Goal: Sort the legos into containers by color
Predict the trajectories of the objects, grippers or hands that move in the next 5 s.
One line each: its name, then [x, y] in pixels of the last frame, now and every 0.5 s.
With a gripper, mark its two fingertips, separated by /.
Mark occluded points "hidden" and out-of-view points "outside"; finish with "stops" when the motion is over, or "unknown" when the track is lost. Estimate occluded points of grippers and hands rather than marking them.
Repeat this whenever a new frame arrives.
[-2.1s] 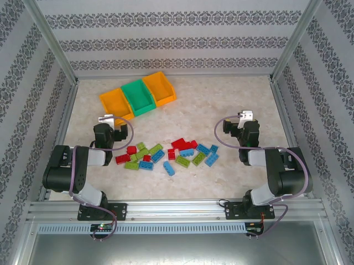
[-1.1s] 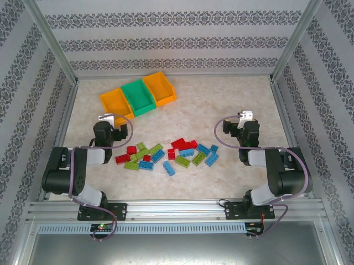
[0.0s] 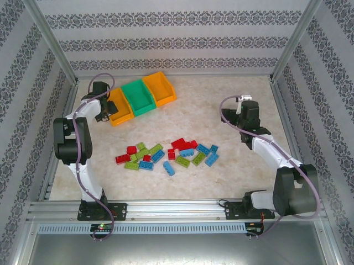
row of three joined orange and green bins: [138, 98] [144, 100] [172, 111] [176, 113] stops
long blue brick: [211, 160] [211, 160] [211, 160] [211, 160] [211, 160] [213, 160] [214, 160] hidden hidden [197, 121] hidden
robot's left gripper: [102, 116]/[112, 111] [112, 116]/[114, 115] [136, 118]/[138, 118] [140, 122]/[144, 122] [137, 125]/[145, 125] [128, 123]/[141, 122] [129, 122]/[142, 121] [129, 124]/[142, 123] [125, 127]/[141, 126] [120, 128]/[139, 127] [119, 132]/[139, 130]
robot's right gripper: [226, 110]/[244, 111] [218, 130]/[235, 131] [212, 142]/[228, 142] [210, 158]/[224, 162] [209, 158]/[222, 163] [210, 159]/[222, 164] [211, 160]/[224, 164] [215, 162]/[221, 164] [209, 140]/[215, 141] [187, 115]/[192, 116] [175, 114]/[180, 114]

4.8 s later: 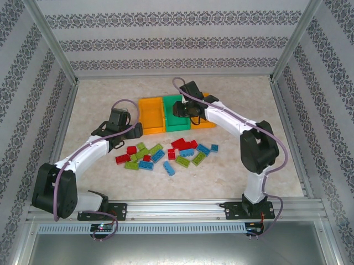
robot's left gripper: [119, 130]/[138, 129] [119, 140]/[138, 137] [121, 145]/[139, 143] [122, 146]/[140, 144] [123, 146]/[139, 144] [127, 149]/[139, 147] [129, 148]/[137, 147] [129, 148]/[137, 147] [127, 150]/[137, 149] stops
robot's right gripper: [176, 111]/[182, 111] [174, 115]/[179, 116] [173, 115]/[179, 115] [172, 118]/[181, 119] [171, 117]/[181, 118] [171, 115]/[182, 116] [171, 115]/[183, 116] stops

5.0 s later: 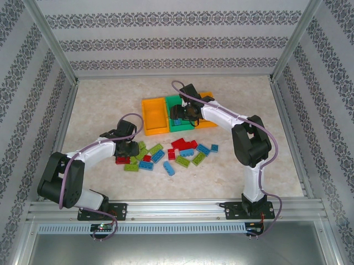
small red brick: hidden hidden hidden [191, 109] [204, 104] [204, 109] [204, 114] [204, 115] [204, 115] [204, 115] hidden
small blue brick: [215, 148] [215, 148] [215, 148] [215, 148] [215, 148] hidden hidden hidden hidden [183, 121] [185, 121]
robot's left gripper: [127, 152]/[135, 151] [126, 152]/[133, 151] [141, 134]/[149, 134] [187, 104]/[194, 104] [200, 103]/[206, 102] [196, 106]/[208, 105] [190, 106]/[207, 106] [153, 119]/[172, 120] [123, 138]/[143, 135] [131, 150]/[147, 144] [137, 148]/[149, 143]
robot's right gripper: [174, 115]/[185, 116] [174, 114]/[186, 115] [194, 111]/[206, 114] [215, 135]/[227, 139] [213, 147]/[225, 152] [210, 147]/[221, 151] [212, 146]/[217, 148] [193, 116]/[198, 117] [179, 114]/[186, 115] [176, 112]/[186, 115] [180, 112]/[192, 115]

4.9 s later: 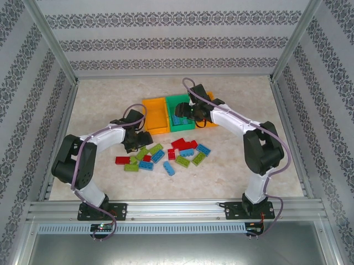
small green brick: [142, 146] [142, 142] [143, 138] hidden [154, 120] hidden hidden hidden [153, 120] stops
small red brick: [194, 144] [194, 144] [194, 144] [194, 144] hidden hidden hidden hidden hidden [200, 120] [200, 120]
robot's left gripper: [135, 149]/[149, 143] [139, 146]/[146, 144] [141, 138]/[146, 137] [147, 113]/[154, 111] [148, 114]/[157, 113] [140, 120]/[158, 117] [135, 124]/[153, 122] [135, 124]/[154, 122] [134, 131]/[152, 129] [136, 135]/[154, 132] [129, 139]/[147, 137]
robot's right gripper: [178, 113]/[190, 115] [191, 120]/[203, 123] [200, 134]/[212, 136] [199, 144]/[212, 148] [198, 147]/[209, 149] [188, 145]/[199, 143] [191, 146]/[197, 145] [197, 138]/[202, 137] [207, 116]/[211, 116] [199, 113]/[210, 115] [202, 118]/[217, 120]

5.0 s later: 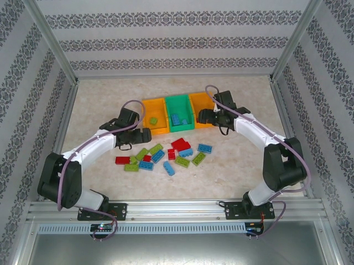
small green brick: [133, 160] [133, 160] [133, 160] hidden hidden hidden hidden [155, 125] stops
robot's left gripper: [129, 139]/[147, 137] [121, 155]/[138, 150] [128, 162]/[139, 157] [130, 164]/[139, 160] [134, 159]/[138, 158] [137, 140]/[140, 139] [147, 120]/[151, 120] [148, 116]/[160, 114] [140, 120]/[158, 118] [130, 123]/[149, 121] [123, 127]/[142, 124]
robot's right gripper: [202, 118]/[217, 120] [202, 120]/[217, 123] [202, 122]/[216, 124] [204, 124]/[218, 126] [205, 127]/[219, 129] [206, 130]/[221, 132] [205, 139]/[220, 141] [200, 148]/[216, 150] [198, 147]/[214, 150] [198, 147]/[211, 149] [194, 135]/[206, 137]

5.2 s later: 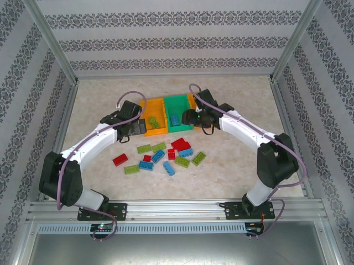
long red brick: [120, 160] [120, 160] [120, 160] hidden hidden [120, 161] [120, 159] hidden hidden hidden [202, 118]
robot's left gripper: [120, 129]/[140, 127] [116, 142]/[136, 139] [109, 161]/[128, 154] [110, 167]/[129, 158] [110, 168]/[128, 158] [113, 165]/[129, 156] [116, 163]/[127, 157] [138, 145]/[149, 141] [192, 115]/[203, 114] [200, 109]/[210, 107] [197, 109]/[214, 106]
robot's right gripper: [185, 120]/[197, 122] [176, 110]/[187, 113] [174, 109]/[187, 112] [173, 108]/[186, 111] [173, 109]/[186, 111] [173, 108]/[187, 110] [178, 110]/[193, 112] [212, 118]/[227, 124] [221, 135]/[236, 141] [211, 149]/[227, 151] [203, 157]/[220, 156]

